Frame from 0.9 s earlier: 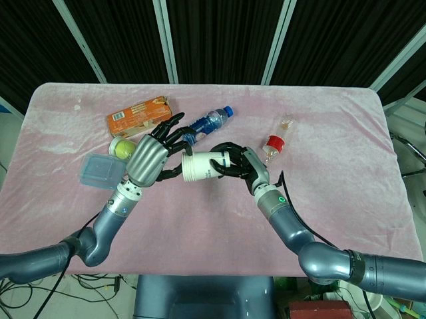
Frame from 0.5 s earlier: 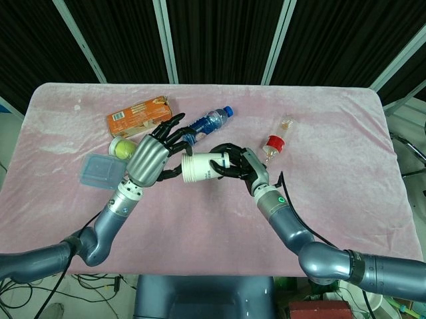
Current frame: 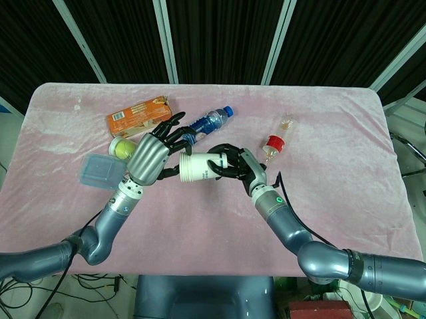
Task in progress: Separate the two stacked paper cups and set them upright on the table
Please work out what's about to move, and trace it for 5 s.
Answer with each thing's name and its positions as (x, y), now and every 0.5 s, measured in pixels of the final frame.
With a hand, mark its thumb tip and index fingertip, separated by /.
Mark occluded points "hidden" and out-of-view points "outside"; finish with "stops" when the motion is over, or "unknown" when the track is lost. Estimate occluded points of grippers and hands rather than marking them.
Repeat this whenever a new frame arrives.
white paper cup: (199, 167) (199, 167) (192, 163) (174, 155) (152, 157) (135, 180) (123, 197) (123, 203) stops
stack of white paper cups: (204, 166) (204, 166) (212, 164) (225, 159) (240, 159) (248, 174) (252, 188) (254, 196) (258, 198) stops
left robot hand: (182, 167)/(189, 154) (182, 167)/(188, 155) (174, 166)/(180, 154) (154, 161)/(160, 149) (135, 159)/(140, 149) (123, 178)/(130, 169) (116, 193)/(124, 185) (120, 199)/(128, 189) (125, 199)/(137, 182) (127, 193)/(140, 169) (97, 187)/(106, 155)
right robot hand: (208, 161)/(207, 155) (209, 161)/(208, 155) (217, 159)/(216, 154) (230, 154)/(229, 148) (242, 158)/(242, 146) (248, 180)/(245, 166) (252, 197)/(246, 183) (253, 203)/(248, 190) (258, 204)/(252, 192) (260, 211)/(248, 183) (307, 189)/(301, 151)

